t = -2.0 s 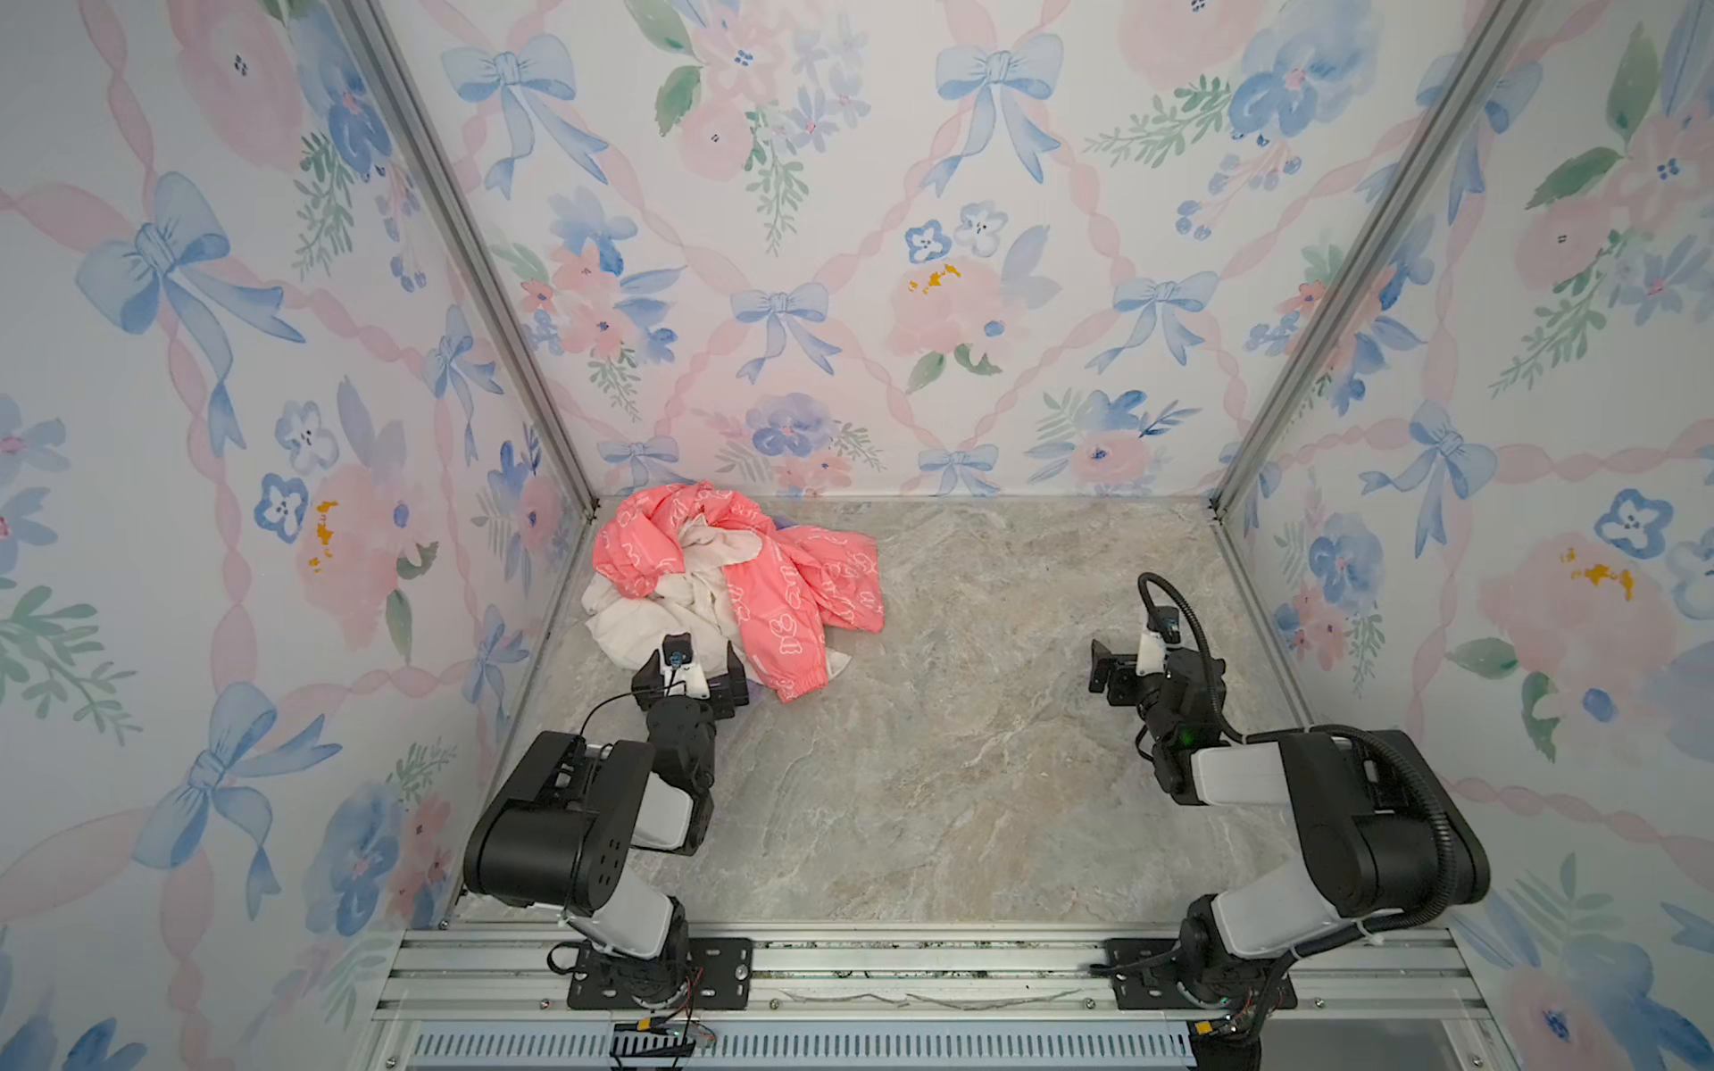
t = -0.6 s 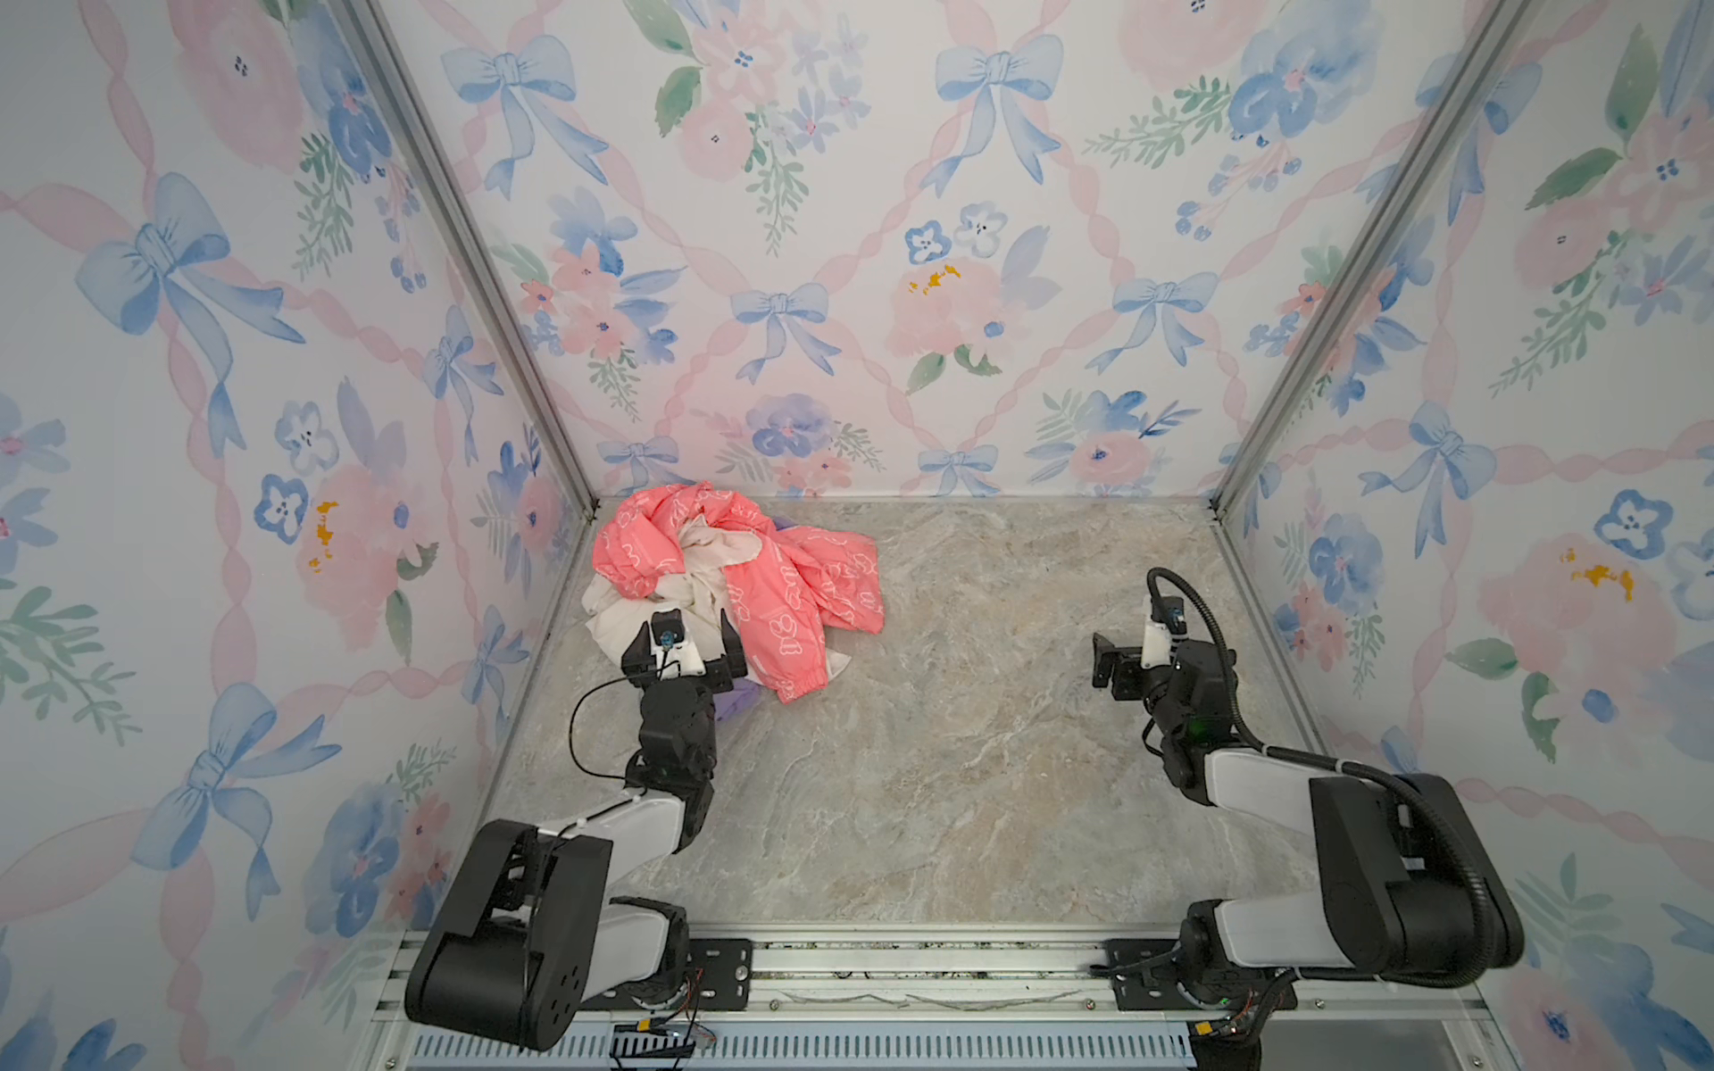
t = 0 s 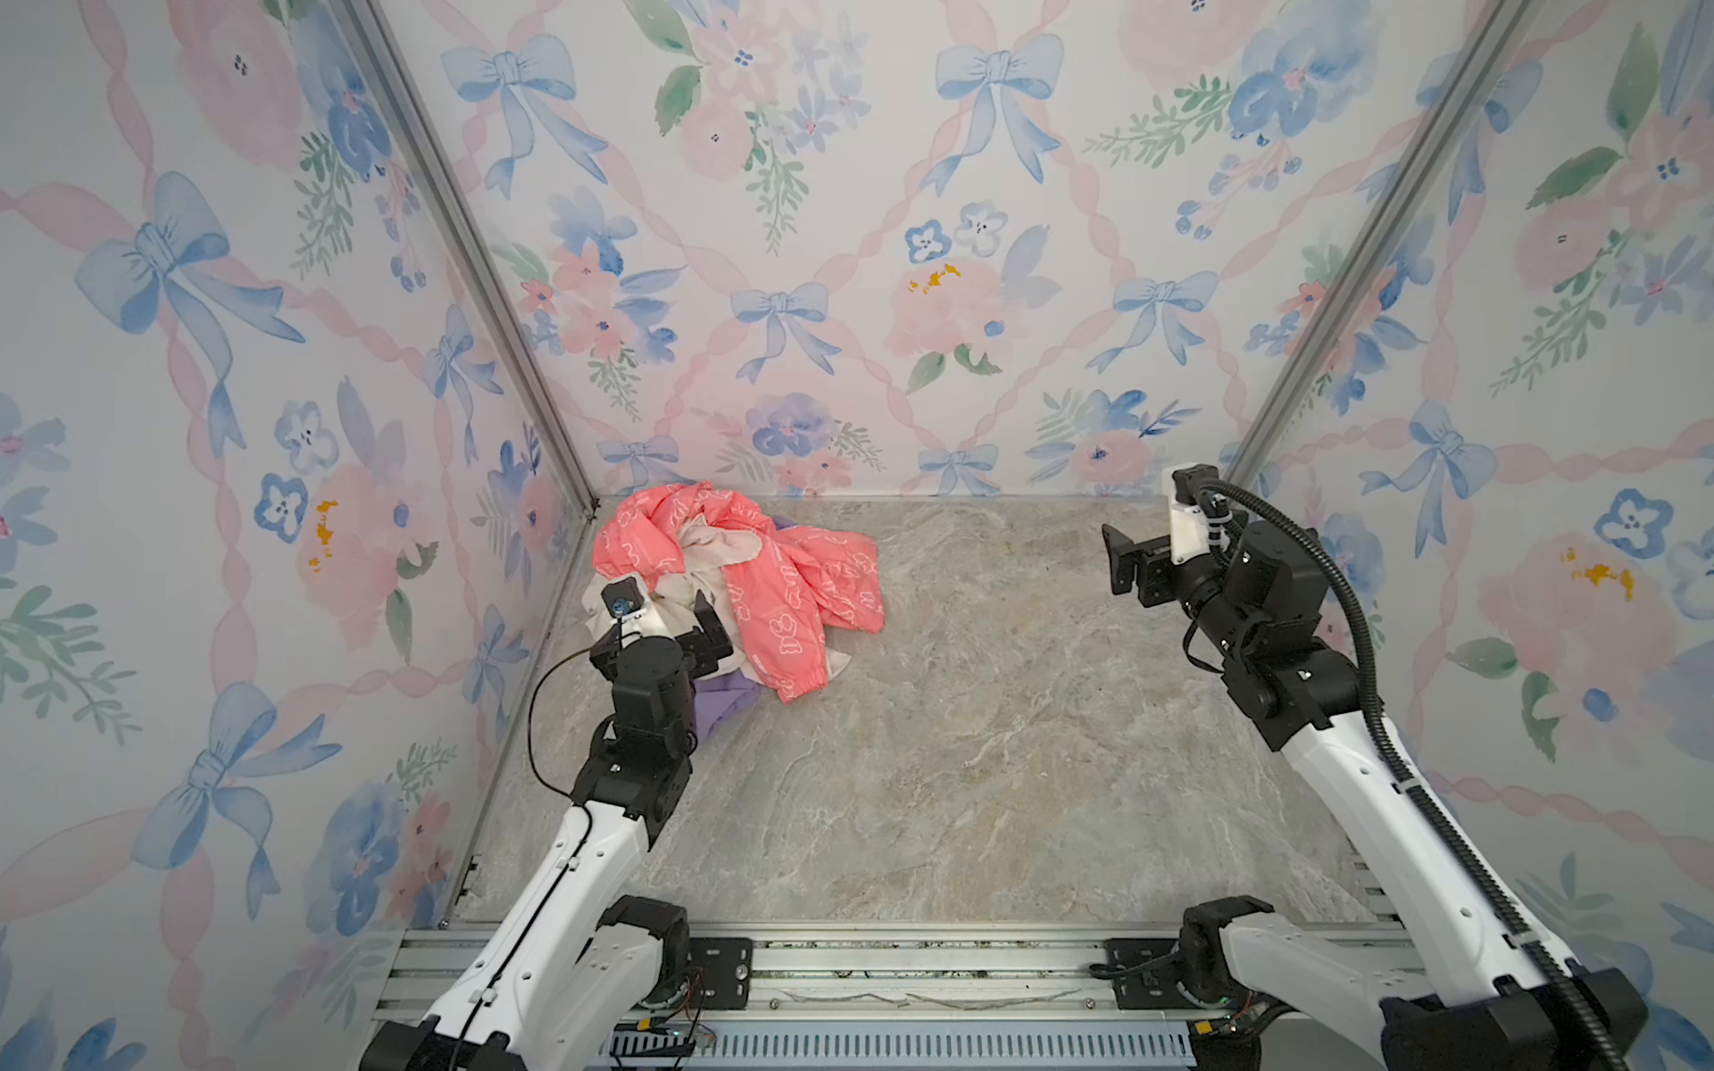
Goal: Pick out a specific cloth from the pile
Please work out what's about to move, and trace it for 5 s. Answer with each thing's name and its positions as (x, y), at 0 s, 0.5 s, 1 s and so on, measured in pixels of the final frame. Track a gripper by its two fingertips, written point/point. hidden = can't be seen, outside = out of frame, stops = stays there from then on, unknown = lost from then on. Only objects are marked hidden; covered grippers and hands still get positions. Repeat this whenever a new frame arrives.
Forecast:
purple cloth: (718, 680) (718, 680) (718, 680) (718, 680) (723, 670) (717, 640) (716, 606) (725, 549) (762, 501) (813, 501) (844, 608)
coral pink cloth: (747, 573) (747, 573) (747, 573) (747, 573) (747, 573) (751, 567) (757, 560) (767, 564) (773, 559) (784, 557) (777, 569)
cream white cloth: (675, 605) (675, 605) (675, 605) (675, 605) (675, 603) (680, 593) (685, 590) (682, 598) (679, 624) (713, 641) (713, 658)
robot's left gripper: (626, 621)/(700, 596) (663, 669)/(719, 643) (686, 705)/(734, 680) (707, 710)/(730, 698) (726, 662)/(728, 661) (729, 581)/(731, 580) (721, 504)/(723, 503) (714, 411)/(717, 410) (759, 315)/(761, 314) (825, 313)/(827, 313) (858, 467)/(921, 470)
robot's right gripper: (1106, 529)/(1184, 507) (1053, 584)/(1122, 565) (967, 636)/(1024, 604) (926, 653)/(978, 617) (924, 649)/(977, 613) (918, 636)/(972, 600) (912, 624)/(966, 589) (910, 618)/(965, 583) (916, 605)/(972, 574) (928, 587)/(987, 563) (959, 563)/(1020, 551)

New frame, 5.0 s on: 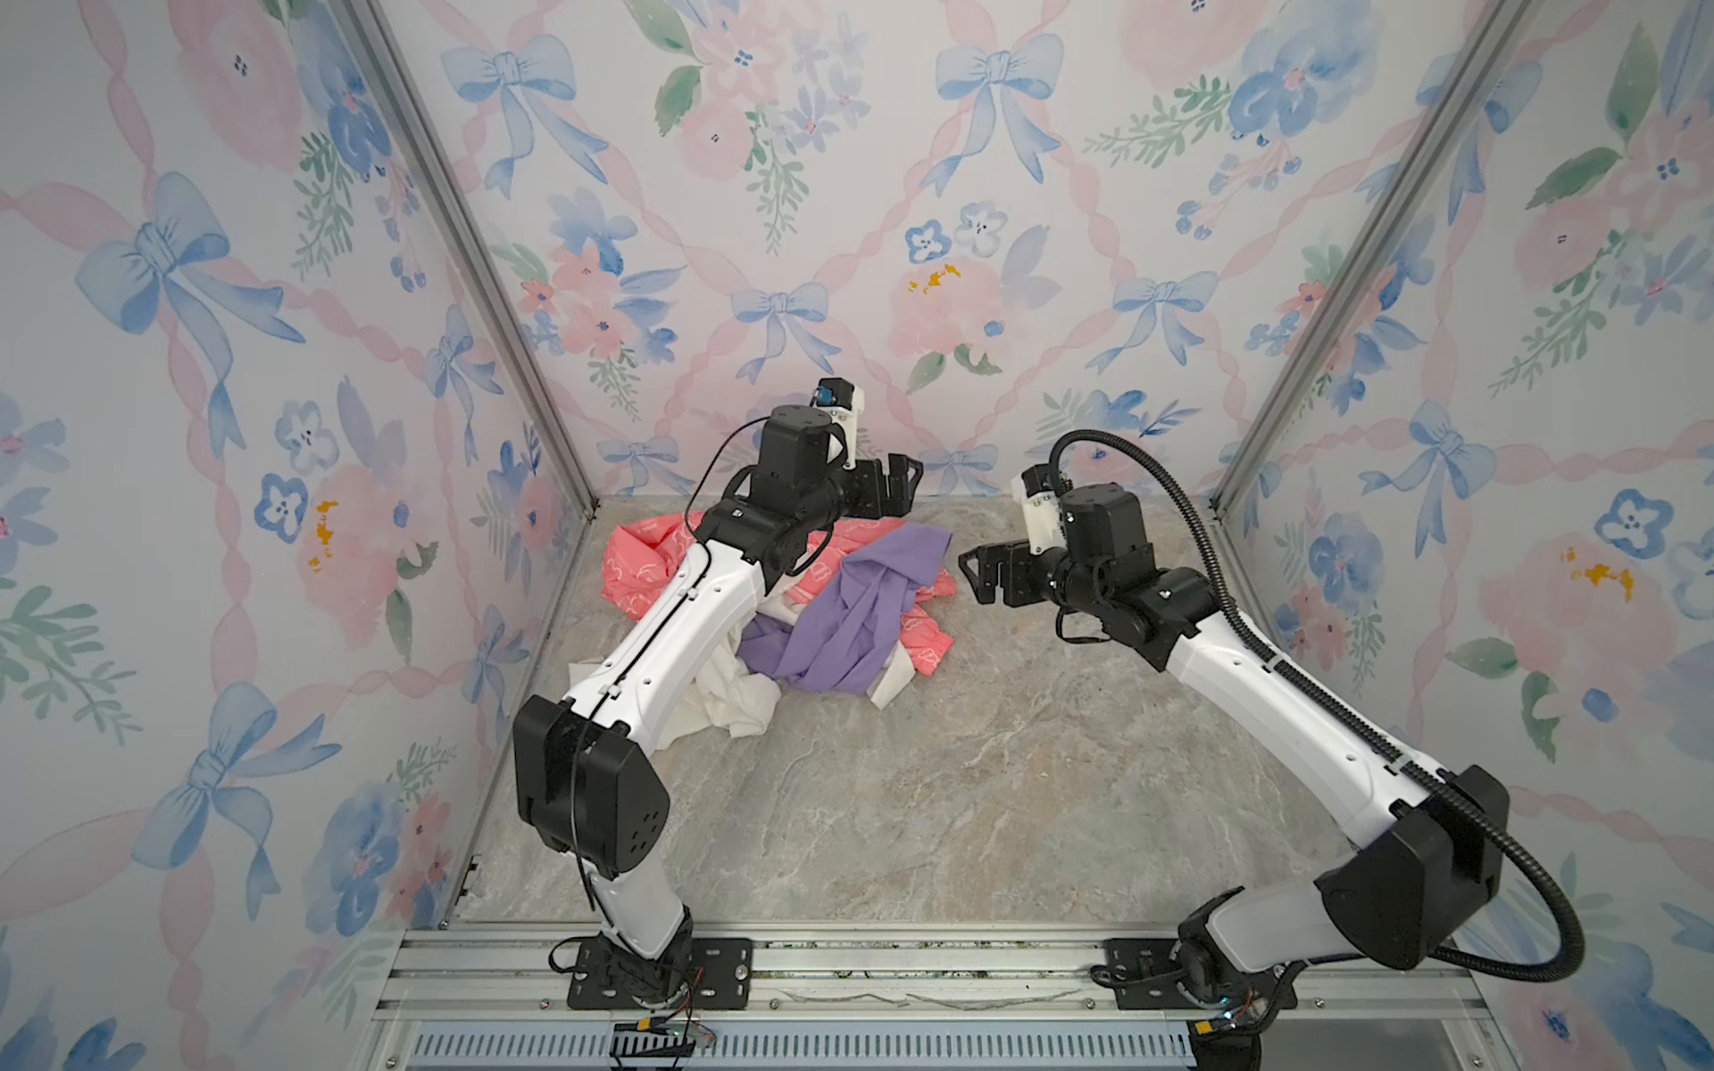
purple cloth: (846, 616) (846, 619) (846, 619) (846, 619) (848, 608) (844, 570) (852, 544) (867, 482) (937, 462) (990, 511) (1025, 580)
coral pink cloth: (777, 570) (777, 570) (777, 570) (777, 570) (778, 570) (782, 568) (804, 568) stops
cream white cloth: (712, 659) (712, 653) (712, 645) (712, 645) (713, 647) (715, 653) (722, 653) (727, 649) (741, 639) stops
robot's left gripper: (856, 466)/(919, 468) (787, 510)/(847, 499) (816, 594)/(867, 592) (834, 633)/(875, 634) (856, 612)/(858, 612) (853, 507)/(855, 507) (842, 414)/(844, 414) (863, 349)/(865, 349) (946, 326)/(948, 326) (1074, 433)/(1082, 432) (992, 549)/(1052, 546)
robot's right gripper: (960, 561)/(1021, 550) (924, 579)/(982, 573) (902, 561)/(957, 573) (925, 552)/(980, 570) (929, 548)/(984, 566) (929, 545)/(983, 564) (936, 540)/(991, 559) (968, 527)/(1023, 547) (1056, 510)/(1114, 535) (1140, 503)/(1197, 537) (1133, 536)/(1180, 572)

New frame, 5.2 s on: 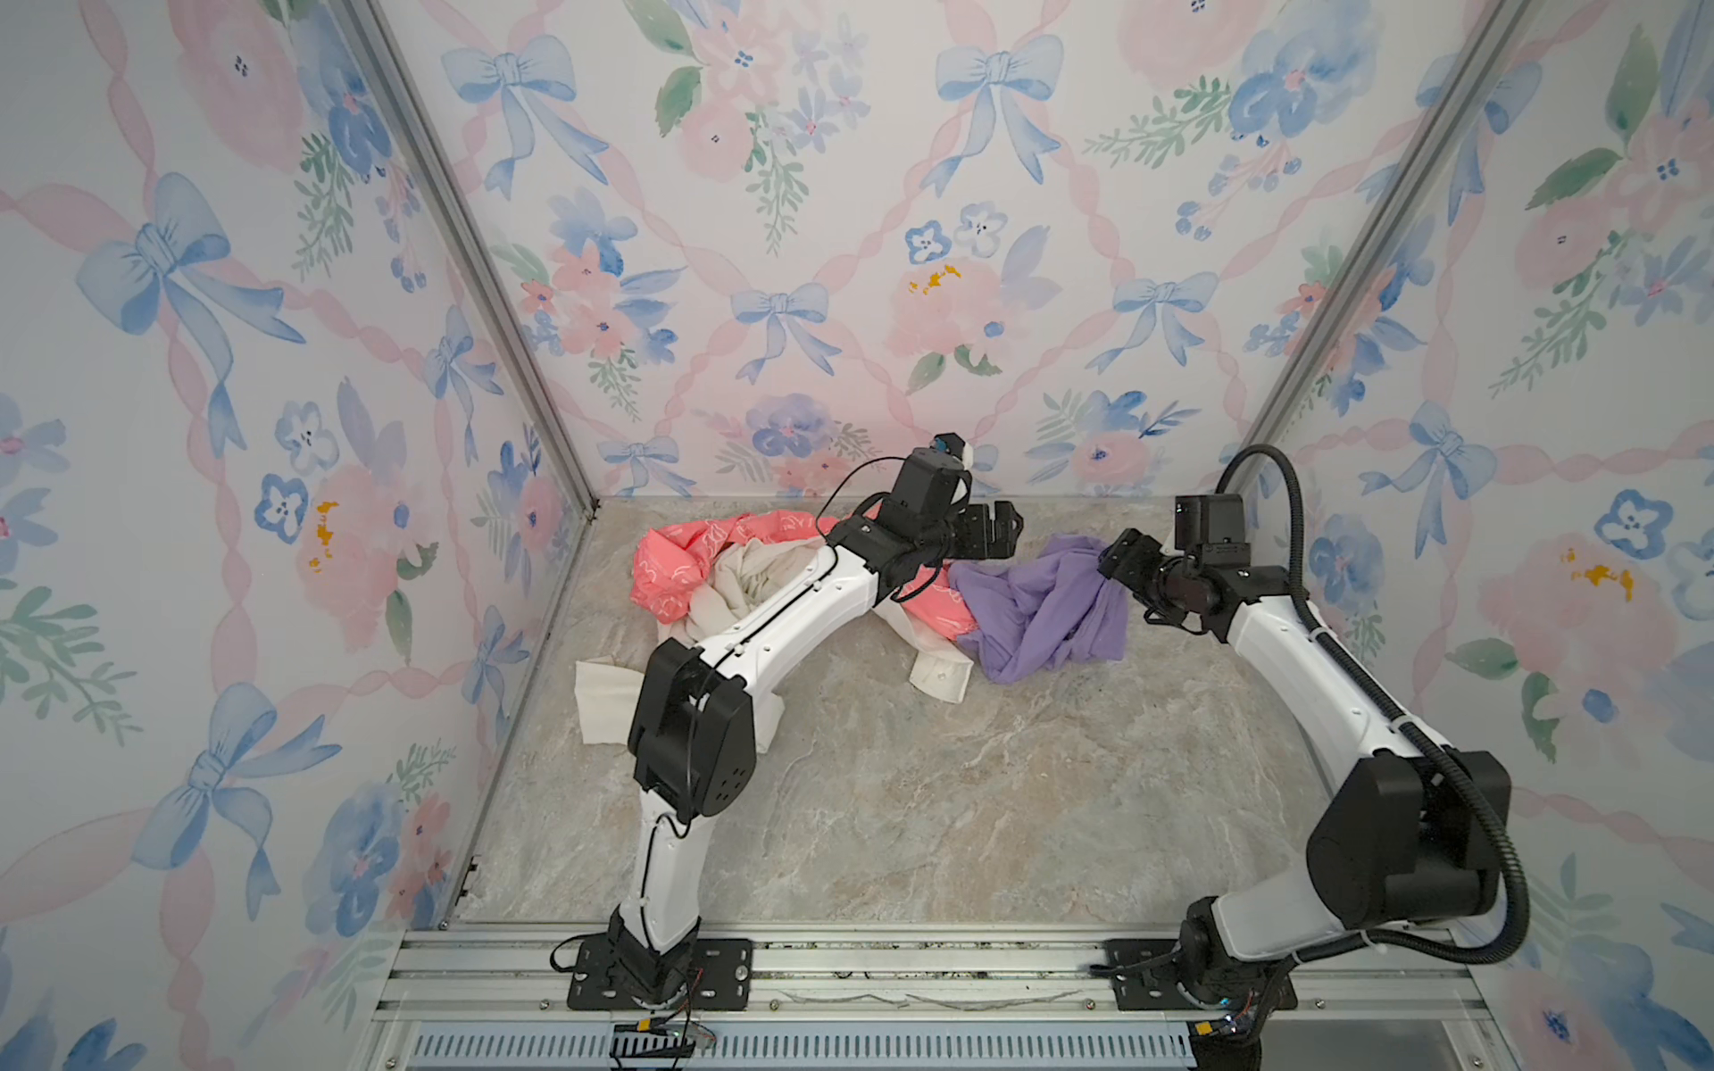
purple cloth: (1039, 608) (1039, 606) (1089, 587) (1114, 577) (1102, 584) (1097, 609) (1098, 610) (1098, 610) (1103, 615) (1113, 620) (1117, 619)
robot's left gripper: (958, 524)/(1020, 523) (891, 556)/(957, 559) (853, 517)/(923, 523) (837, 491)/(908, 497) (823, 486)/(896, 492) (812, 489)/(885, 493) (792, 489)/(865, 489) (766, 493)/(837, 487) (755, 507)/(825, 500) (721, 535)/(790, 523) (668, 585)/(736, 570)
robot's right gripper: (1101, 555)/(1145, 588) (1092, 599)/(1099, 604) (1144, 547)/(1145, 548) (1206, 427)/(1208, 429) (1164, 534)/(1165, 535) (1165, 623)/(1172, 627) (1149, 637)/(1193, 658) (1121, 539)/(1176, 562) (1087, 612)/(1124, 622) (1108, 629)/(1150, 645) (1115, 544)/(1177, 571)

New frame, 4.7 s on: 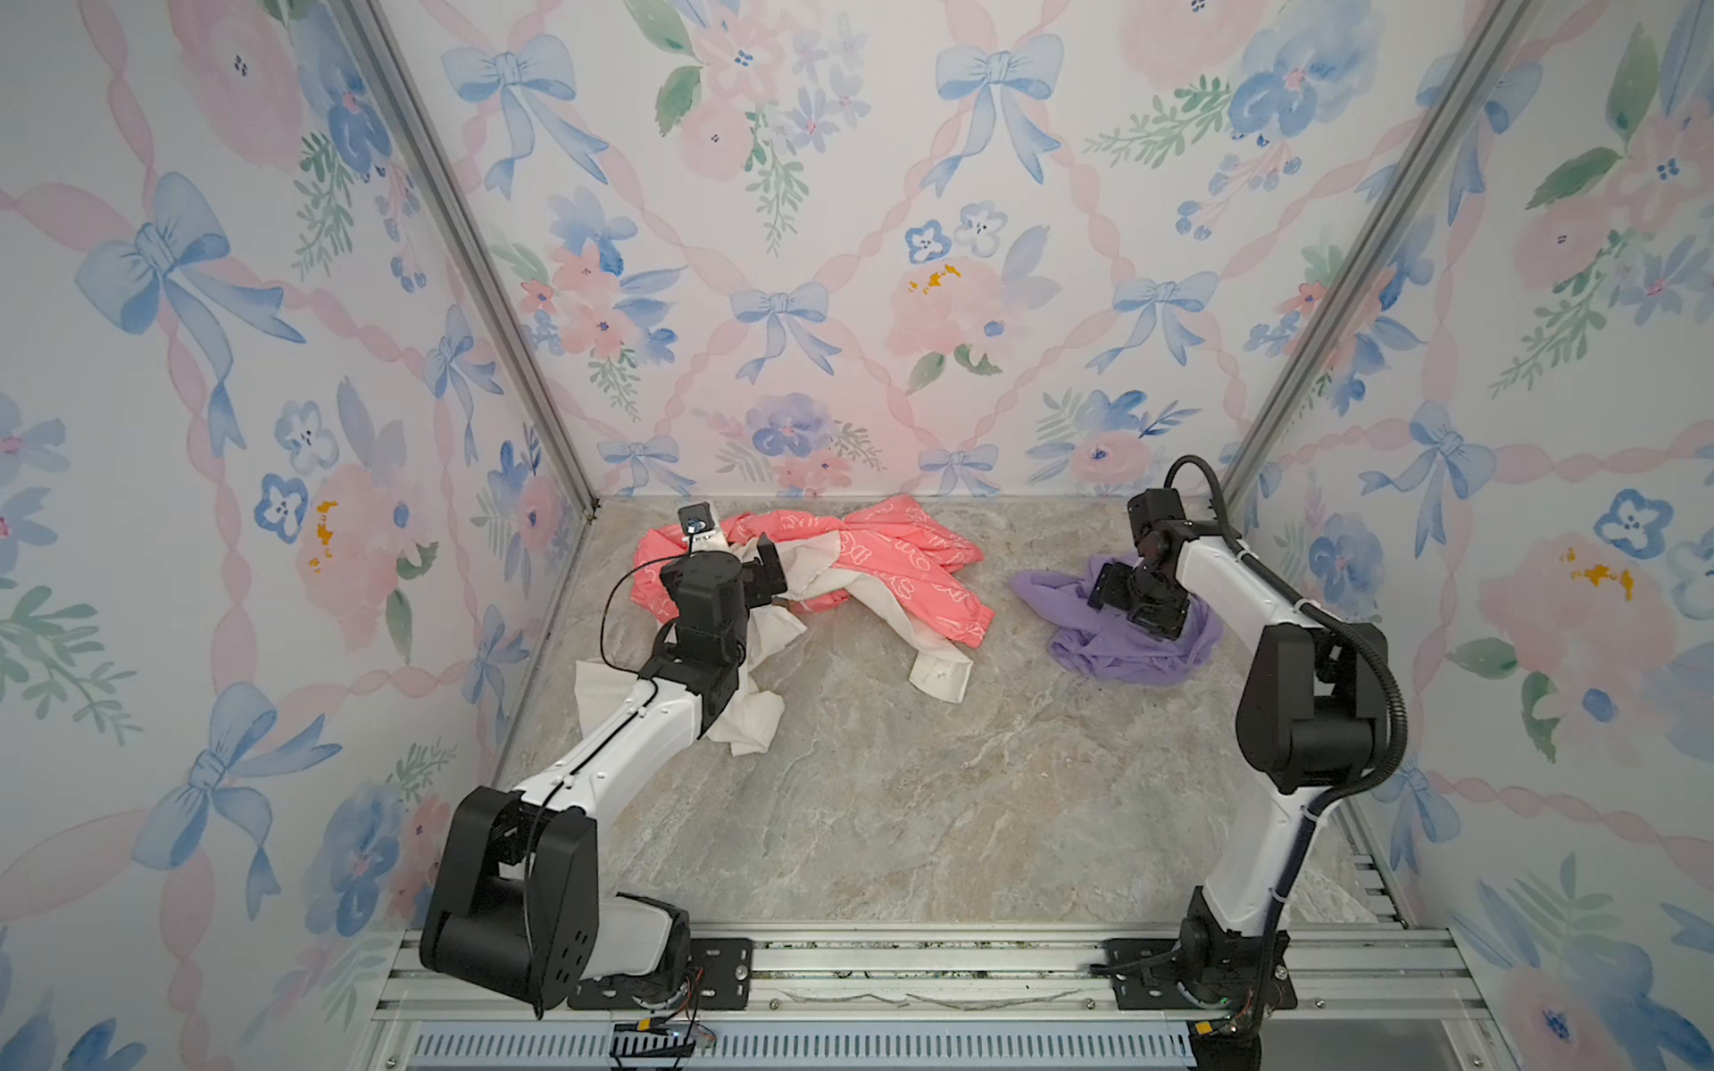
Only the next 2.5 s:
robot's left gripper: (694, 552)/(763, 538) (666, 611)/(733, 597) (664, 605)/(730, 591) (643, 635)/(711, 618) (650, 643)/(716, 629) (658, 655)/(726, 646)
robot's right gripper: (1098, 607)/(1149, 628) (1119, 566)/(1183, 587) (1120, 606)/(1187, 616) (1117, 625)/(1184, 633) (1111, 630)/(1176, 636) (1104, 650)/(1169, 654)

